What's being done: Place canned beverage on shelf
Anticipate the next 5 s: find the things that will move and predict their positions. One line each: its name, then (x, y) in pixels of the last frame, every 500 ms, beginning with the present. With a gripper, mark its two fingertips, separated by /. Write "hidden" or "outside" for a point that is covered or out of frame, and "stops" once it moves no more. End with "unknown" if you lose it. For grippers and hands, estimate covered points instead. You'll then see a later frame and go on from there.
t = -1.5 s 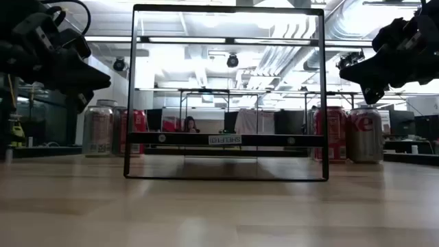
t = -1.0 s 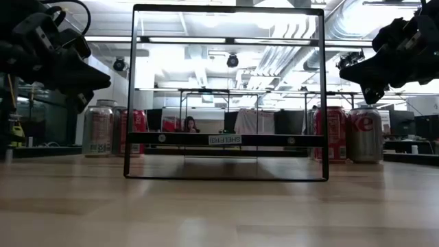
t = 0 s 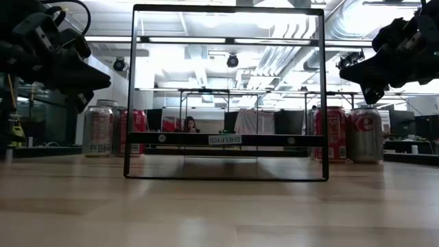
red Coca-Cola can: (329, 134) (329, 134) (329, 134) (329, 134) (329, 134) (329, 134) (329, 134) (329, 134) (329, 134) (322, 134) (318, 134)
robot's right gripper: (339, 77)/(339, 77) (339, 77)/(339, 77) (339, 77)/(339, 77) (337, 71)/(337, 71) (341, 17)/(341, 18) (313, 33)/(329, 47) (315, 95)/(342, 95) (317, 109)/(342, 107) (317, 117)/(343, 116) (310, 121)/(336, 121) (306, 125)/(332, 125)

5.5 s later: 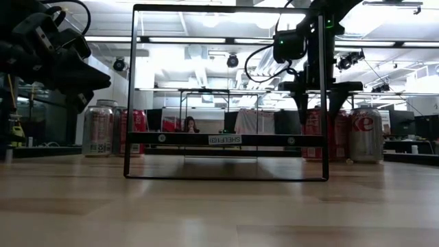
red Coca-Cola can: (317, 134) (296, 110) (253, 86) (243, 101) (233, 115) (233, 115) (233, 115) (233, 115) (231, 115) (222, 115) (215, 116)
robot's left gripper: (110, 85)/(110, 85) (110, 85)/(110, 85) (110, 85)/(110, 85) (110, 85)/(110, 85) (110, 85)/(110, 85) (110, 85)/(110, 85) (110, 85)/(110, 85) (111, 83)/(111, 83) (116, 75)/(116, 75) (121, 72)/(121, 72) (126, 50)/(126, 50)
robot's right gripper: (306, 126)/(329, 126) (285, 90)/(301, 94) (255, 77)/(257, 82) (233, 103)/(237, 105) (232, 103)/(238, 106) (248, 71)/(252, 78) (270, 87)/(272, 90) (252, 110)/(252, 110) (249, 113)/(249, 113) (235, 111)/(235, 111) (222, 107)/(222, 107)

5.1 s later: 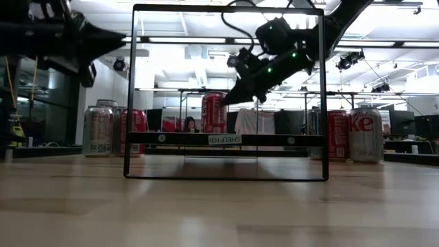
red Coca-Cola can: (214, 116) (214, 116) (211, 116) (196, 115) (190, 115) (189, 115) (189, 115) (189, 115) (191, 115) (195, 115) (205, 115)
robot's left gripper: (128, 42)/(128, 42) (159, 33)/(159, 33) (161, 29)/(161, 29) (161, 30)/(161, 30) (157, 43)/(157, 43) (155, 49)/(155, 48) (153, 86)/(153, 86) (161, 100)/(161, 100) (168, 97)/(168, 97) (175, 102)/(175, 102) (184, 95)/(184, 95)
robot's right gripper: (223, 103)/(223, 103) (234, 110)/(234, 110) (225, 109)/(225, 109) (208, 105)/(208, 105) (203, 102)/(203, 102) (203, 98)/(203, 98) (242, 70)/(242, 70) (259, 58)/(259, 58) (260, 59)/(260, 59) (260, 59)/(260, 59) (249, 62)/(249, 62)

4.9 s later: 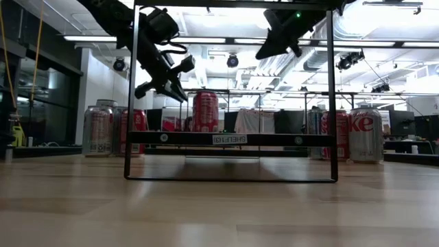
robot's left gripper: (184, 99)/(184, 99) (176, 72)/(176, 72) (175, 70)/(175, 70) (175, 55)/(175, 55) (166, 36)/(166, 36) (165, 42)/(169, 34) (148, 64)/(159, 57) (136, 96)/(146, 96) (138, 105)/(134, 105) (140, 108)/(130, 107) (138, 120)/(126, 120)
robot's right gripper: (254, 59)/(254, 59) (230, 100)/(230, 100) (221, 112)/(221, 112) (214, 113)/(214, 113) (232, 80)/(232, 80) (278, 30)/(280, 34) (279, 28)/(291, 43) stops

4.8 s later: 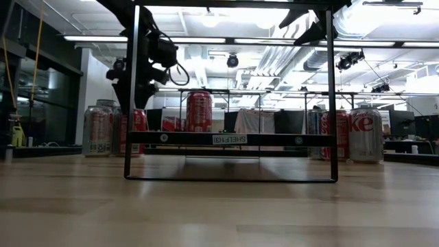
red Coca-Cola can: (133, 133) (133, 133) (133, 122) (162, 112) (191, 102) (202, 99) (202, 102) stops
robot's left gripper: (140, 115)/(128, 113) (136, 123)/(126, 123) (133, 110)/(130, 109) (154, 68)/(155, 61) (201, 77)/(198, 74) (201, 91)/(195, 88) (204, 90)/(198, 86) (202, 75)/(197, 70) (184, 29)/(188, 14) (166, 55)/(175, 31) (159, 59)/(162, 51)
robot's right gripper: (280, 30)/(293, 45) (280, 30)/(293, 45) (280, 30)/(293, 45) (281, 33)/(295, 47) (282, 42)/(297, 55) (276, 52)/(292, 64) (274, 50)/(290, 63) (273, 48)/(288, 61) (274, 46)/(287, 57) (288, 30)/(289, 31) (317, 36)/(317, 36)

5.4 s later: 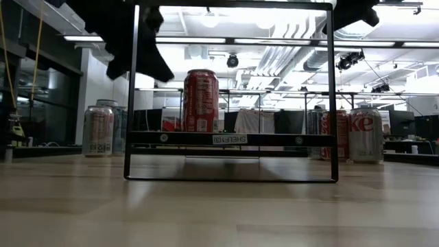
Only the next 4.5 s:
red Coca-Cola can: (201, 103) (204, 104) (224, 110) (229, 111) (231, 111) (231, 111) (231, 111) (226, 113) stops
robot's left gripper: (169, 81)/(169, 81) (188, 101)/(188, 101) (206, 97)/(206, 97) (211, 97)/(211, 97) (210, 80)/(210, 80) outside outside outside outside (165, 2)/(165, 2)
robot's right gripper: (323, 34)/(323, 34) (323, 34)/(323, 34) (322, 36)/(322, 36) (297, 33)/(297, 33) (264, 98)/(264, 98) (252, 97)/(252, 97) (236, 106)/(236, 106) (237, 106)/(237, 106) (233, 104)/(233, 104) (221, 113)/(221, 113)

